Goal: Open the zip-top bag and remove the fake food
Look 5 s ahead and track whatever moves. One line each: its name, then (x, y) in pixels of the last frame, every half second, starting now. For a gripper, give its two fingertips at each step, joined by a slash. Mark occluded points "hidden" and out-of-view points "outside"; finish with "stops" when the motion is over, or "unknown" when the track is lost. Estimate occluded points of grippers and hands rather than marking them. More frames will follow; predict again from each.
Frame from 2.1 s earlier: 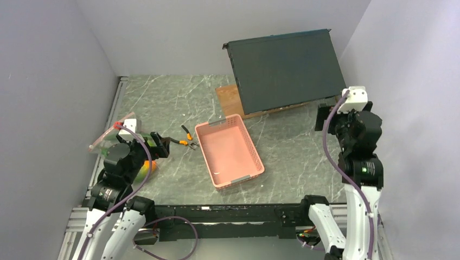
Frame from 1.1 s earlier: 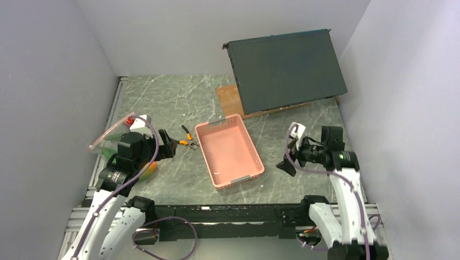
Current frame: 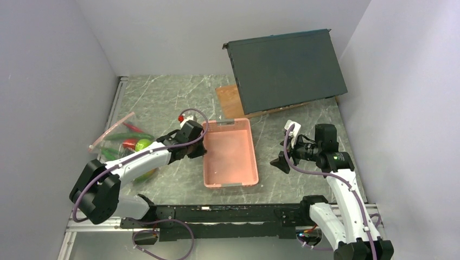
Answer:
pink plastic basket: (229, 153) (208, 129) (196, 96) (193, 96) (190, 96) stops
clear zip-top bag of fake food: (129, 149) (129, 149) (129, 149) (129, 149) (129, 149) (129, 149) (129, 149) (129, 149) (133, 152) (145, 153) (166, 151)
robot's left gripper: (205, 151)/(205, 151) (182, 134)/(182, 134) (173, 105)/(173, 105) (171, 105)/(171, 105) (169, 104)/(174, 98) (156, 104)/(168, 94) (133, 130)/(149, 122) (131, 131)/(145, 128) (136, 133)/(136, 133) (140, 126)/(140, 126) (170, 129)/(170, 129)

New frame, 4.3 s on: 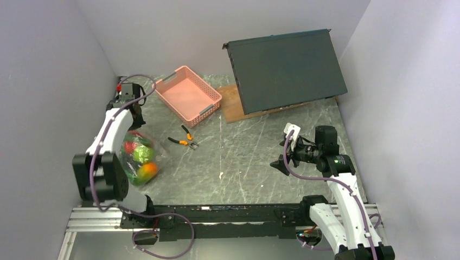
clear zip-top bag of fake food: (135, 154) (156, 152) (177, 150) (205, 151) (224, 157) (225, 158) (227, 160) (230, 159) (234, 159) (237, 157) (241, 152)
robot's left gripper: (133, 129)/(133, 129) (163, 128)/(163, 128) (176, 131)/(176, 131) (204, 134)/(204, 134) (230, 140)/(230, 140) (234, 141)/(234, 141) (237, 144)/(237, 144) (220, 145)/(236, 154) (198, 144)/(214, 156) (190, 148)/(208, 158) (196, 133)/(211, 142)
robot's right gripper: (270, 164)/(279, 145) (270, 164)/(278, 146) (269, 171)/(274, 151) (258, 147)/(260, 128) (246, 118)/(258, 115) (239, 128)/(251, 127) (245, 127)/(245, 127) (251, 127)/(251, 127) (256, 129)/(256, 129) (259, 132)/(259, 132) (258, 124)/(258, 124)

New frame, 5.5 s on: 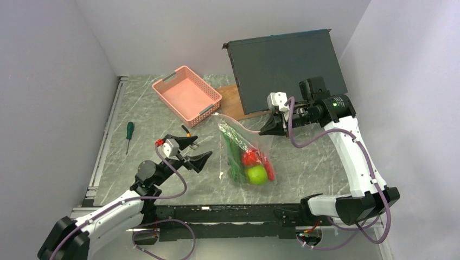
robot's left gripper: (197, 137)/(211, 151) (206, 125)/(217, 138) (220, 131)/(222, 134) (214, 133)/(214, 133) (211, 133)/(211, 133) (220, 137)/(220, 137) (226, 138)/(226, 138) (223, 140)/(224, 140) (207, 133)/(220, 154) (227, 131)/(233, 146) (226, 135)/(232, 150)
robot's right gripper: (259, 133)/(259, 133) (258, 132)/(258, 132) (258, 135)/(258, 135) (260, 133)/(260, 133) (262, 131)/(262, 130) (258, 138)/(259, 119) (235, 139)/(233, 123) (232, 132)/(232, 132) (239, 138)/(239, 138) stops

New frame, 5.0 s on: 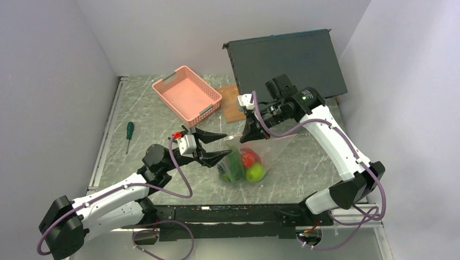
clear zip-top bag of fake food: (251, 157) (251, 157) (250, 157) (246, 159) (241, 160) (239, 160) (239, 158) (239, 155) stops
robot's left gripper: (227, 135)/(232, 150) (233, 140)/(233, 140) (233, 141)/(233, 141) (233, 140)/(233, 140) (227, 141)/(227, 141) (226, 142)/(226, 142) (221, 139)/(221, 139) (220, 137)/(220, 137) (219, 137)/(219, 137) (216, 135)/(216, 135) (214, 136)/(214, 136)
robot's right gripper: (240, 141)/(240, 141) (240, 142)/(240, 141) (233, 143)/(231, 135) (231, 140)/(231, 138) (231, 139)/(231, 138) (232, 139)/(232, 138) (242, 136)/(242, 135) (251, 134)/(251, 133) (256, 132)/(256, 132) (261, 130)/(261, 130) (268, 131)/(268, 130)

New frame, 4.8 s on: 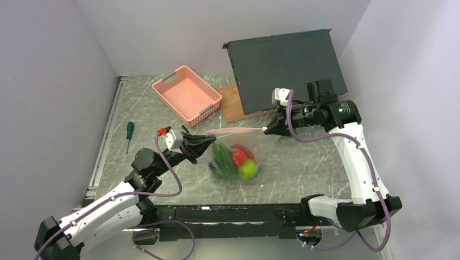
clear zip-top bag of fake food: (239, 153) (237, 154) (236, 154) (234, 155) (235, 157) (234, 159) (253, 153) (281, 146) (286, 154) (282, 159) (280, 164)
robot's left gripper: (214, 136)/(214, 136) (212, 136)/(212, 136) (211, 135)/(211, 135) (221, 140)/(221, 140) (220, 146)/(220, 146) (218, 150)/(218, 150) (215, 145)/(218, 153) (206, 136)/(216, 153) (223, 162)/(229, 171) (239, 164)/(247, 169) (242, 161)/(251, 168)
robot's right gripper: (265, 131)/(265, 130) (274, 131)/(274, 131) (278, 141)/(280, 125) (255, 140)/(253, 124) (251, 137)/(251, 126) (249, 141)/(248, 131) (247, 140)/(247, 140) (286, 118)/(286, 118) (269, 150)/(269, 150) (263, 152)/(263, 152) (260, 155)/(260, 155)

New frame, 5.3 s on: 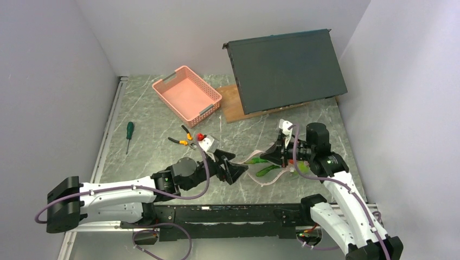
robot's left gripper: (235, 155)/(247, 166) (244, 160)/(252, 166) (254, 165)/(261, 169) (251, 164)/(257, 173) (249, 164)/(253, 175) (249, 166)/(252, 174) (247, 160)/(250, 167) (251, 162)/(254, 169) (254, 164)/(257, 172) (257, 165)/(259, 170) (254, 170)/(254, 170)
robot's right gripper: (260, 156)/(260, 156) (261, 155)/(261, 155) (261, 155)/(261, 155) (259, 158)/(259, 158) (255, 163)/(255, 163) stops

